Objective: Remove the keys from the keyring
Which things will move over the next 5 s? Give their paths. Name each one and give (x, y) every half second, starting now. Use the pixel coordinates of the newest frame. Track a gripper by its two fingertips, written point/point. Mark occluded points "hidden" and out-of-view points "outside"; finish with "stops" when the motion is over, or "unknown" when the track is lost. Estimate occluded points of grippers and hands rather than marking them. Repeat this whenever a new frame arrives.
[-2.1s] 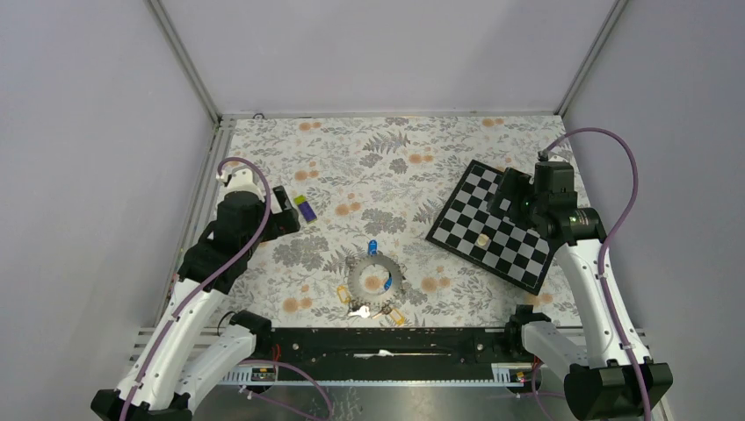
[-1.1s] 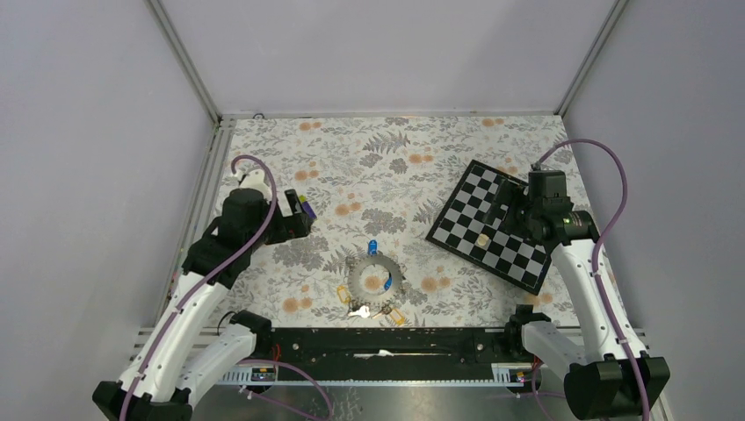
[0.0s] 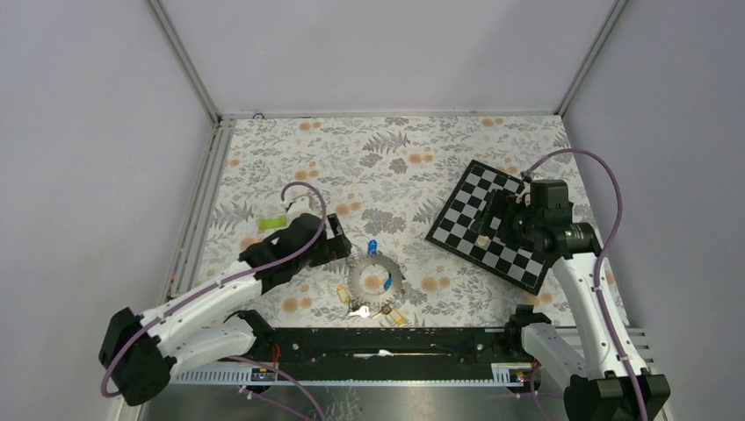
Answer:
robot's left gripper: (319, 252)/(349, 243) (348, 244)/(378, 241) (363, 241)/(381, 241) (364, 242)/(375, 241) (370, 240)/(374, 240) (371, 230)/(376, 229) (373, 225)/(378, 225) (374, 225)/(378, 224) (360, 238)/(378, 238) (366, 237)/(380, 237) (374, 235)/(378, 234)
robot's right gripper: (472, 226)/(502, 238) (471, 228)/(501, 240) (471, 229)/(500, 240) (470, 229)/(499, 240) (470, 230)/(499, 241) (458, 223)/(482, 233) (416, 243)/(435, 245) (412, 234)/(425, 237) (422, 233)/(437, 237) (427, 233)/(443, 237) (427, 234)/(444, 238)

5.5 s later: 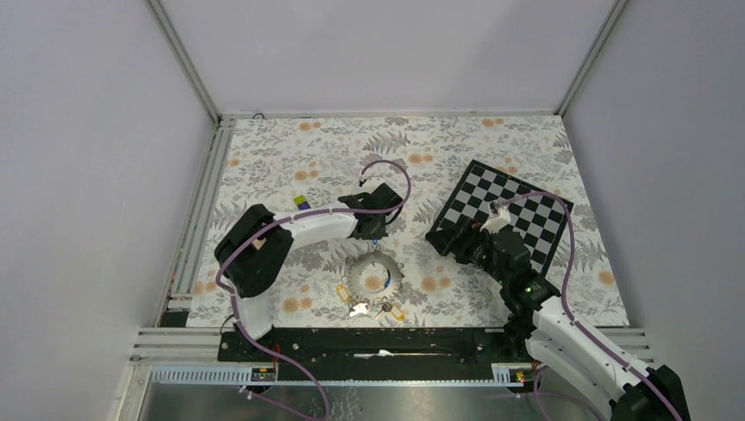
robot's left gripper: (374, 233)/(374, 233) (374, 233)/(374, 233) (376, 234)/(376, 234) (378, 234)/(379, 234) (377, 237)/(383, 237) (380, 237)/(383, 237) (377, 238)/(386, 238) (378, 241)/(390, 240) (381, 244)/(385, 244) stops

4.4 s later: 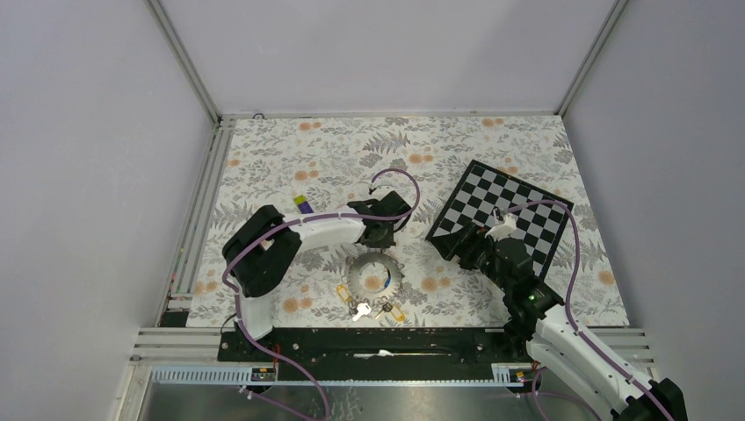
robot's left gripper: (383, 243)/(383, 243) (381, 242)/(381, 242) (381, 238)/(381, 238) (382, 236)/(382, 236) (384, 233)/(384, 233) stops
robot's right gripper: (432, 238)/(449, 244) (432, 238)/(449, 245) (431, 240)/(449, 247) (428, 245)/(441, 249) (410, 245)/(424, 248) (393, 245)/(404, 245) (386, 244)/(397, 242) (383, 238)/(392, 237) (382, 237)/(390, 236) stops

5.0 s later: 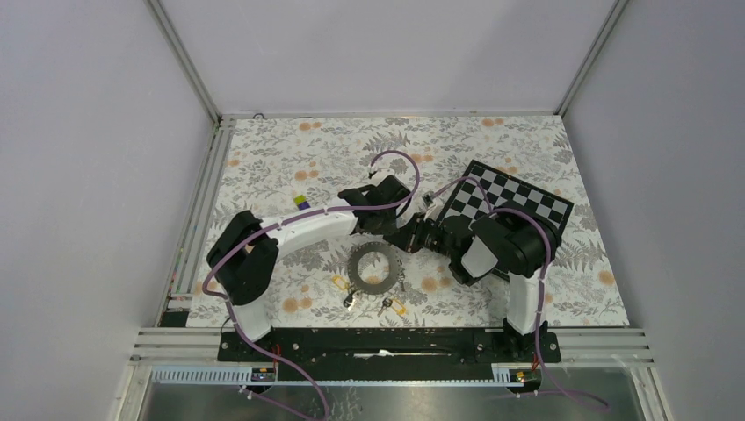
large metal keyring with tagged keys: (372, 273) (383, 251) (406, 236) (408, 234) (410, 238) (417, 265) (427, 292) (425, 288) (428, 295) (437, 293) (428, 296)
robot's left gripper: (388, 228)/(388, 228) (378, 210)/(398, 208) (377, 188)/(402, 185) (397, 203)/(416, 198) (403, 199)/(421, 196) (392, 204)/(403, 229) (418, 231)/(415, 258) (432, 247)/(428, 275) (427, 257)/(430, 300) (407, 256)/(420, 300) (352, 232)/(371, 272)
robot's right gripper: (384, 235)/(385, 235) (393, 218)/(394, 217) (410, 209)/(411, 208) (416, 193)/(417, 192) (413, 209)/(414, 208) (421, 233)/(421, 233) (430, 260)/(430, 260) (428, 255)/(428, 255) (433, 263)/(433, 263) (439, 256)/(439, 256) (385, 271)/(385, 271)

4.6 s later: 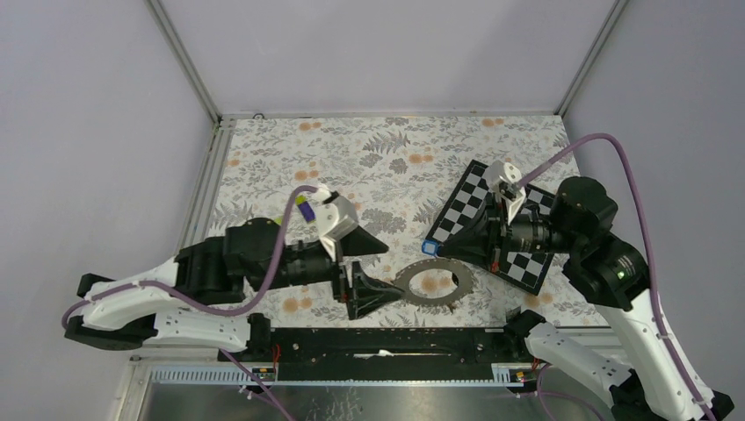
large metal keyring with tagged keys: (434, 281) (426, 301) (418, 321) (415, 332) (419, 330) (421, 328) (419, 324) (423, 327) (420, 326) (412, 322) (414, 323)
robot's left gripper: (392, 250)/(407, 293) (344, 233)/(363, 272) (382, 248)/(396, 294) (413, 267)/(414, 317) (436, 285)/(439, 327) (437, 302)/(438, 319) (433, 305)/(434, 313) (427, 298)/(427, 311) (426, 305)/(426, 305) (422, 305)/(422, 305) (420, 305)/(420, 305)
robot's right gripper: (435, 247)/(435, 247) (371, 281)/(371, 281) (397, 294)/(397, 294) (416, 307)/(416, 307) (421, 306)/(421, 306) (423, 305)/(423, 305) (421, 300)/(421, 300) (424, 304)/(424, 304) (425, 302)/(425, 302) (426, 308)/(424, 294) (434, 320)/(430, 287)

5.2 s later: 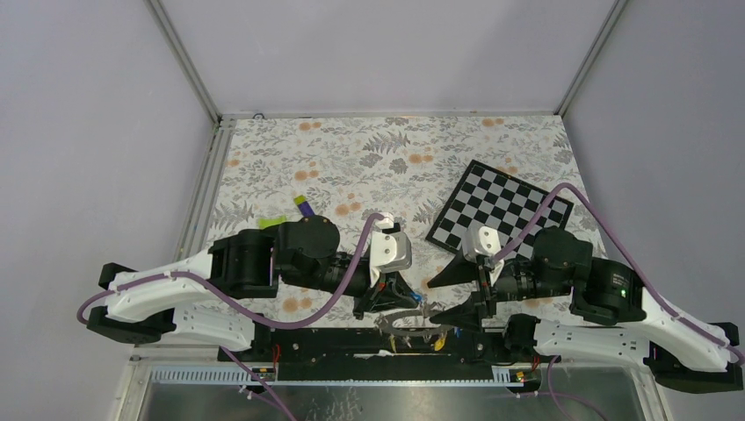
large metal keyring with tagged keys: (417, 323) (414, 326) (413, 318) (411, 304) (412, 303) (409, 304) (412, 310) stops
robot's left gripper: (420, 304)/(420, 304) (420, 303)/(420, 303) (417, 296)/(417, 296) stops
robot's right gripper: (427, 318)/(425, 284) (421, 312)/(419, 280) (429, 311)/(428, 288) (433, 303)/(434, 280) (431, 300)/(431, 276) (414, 303)/(415, 277) (418, 311)/(416, 278) (414, 303)/(414, 288) (414, 297)/(414, 293) (416, 293)/(416, 291) (423, 290)/(423, 287)

